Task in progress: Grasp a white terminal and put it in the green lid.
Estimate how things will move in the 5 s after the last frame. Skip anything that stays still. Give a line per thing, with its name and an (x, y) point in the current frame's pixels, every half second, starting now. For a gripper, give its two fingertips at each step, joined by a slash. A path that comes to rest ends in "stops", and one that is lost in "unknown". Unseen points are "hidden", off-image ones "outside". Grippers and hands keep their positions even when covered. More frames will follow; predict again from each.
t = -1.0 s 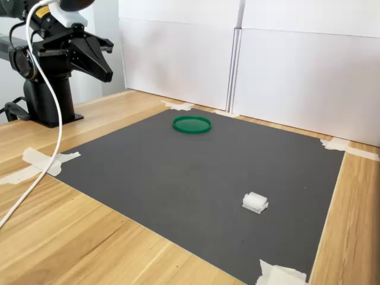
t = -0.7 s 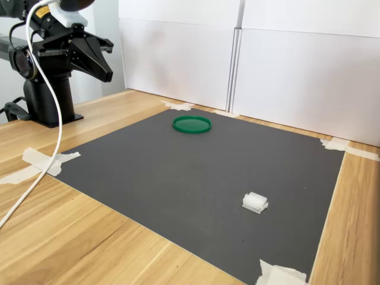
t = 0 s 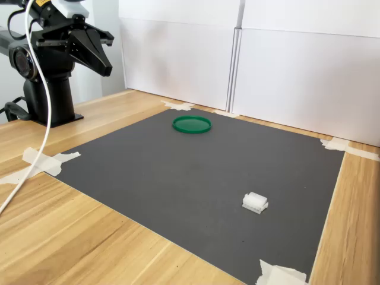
gripper: (108, 74)/(108, 74) (133, 45)/(133, 45) (205, 12)/(204, 12) (236, 44)/(236, 44) (229, 74)/(229, 74) (241, 115)/(243, 118) (255, 103)/(271, 115) (252, 137)/(252, 162) (257, 157)/(245, 187) (260, 174)/(248, 207) (266, 182)/(253, 216)

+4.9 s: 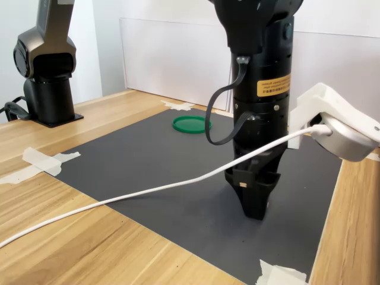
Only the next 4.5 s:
white terminal block: (255, 203) hidden (254, 203) (265, 102) (205, 88) (192, 105) (192, 116) (191, 121) stops
gripper: (265, 181)/(253, 215) (264, 188)/(253, 220) (260, 195)/(255, 209) (264, 98)/(269, 104) (206, 87)/(209, 92) (193, 102)/(198, 107) (191, 112)/(196, 118) (197, 92)/(207, 99) outside outside

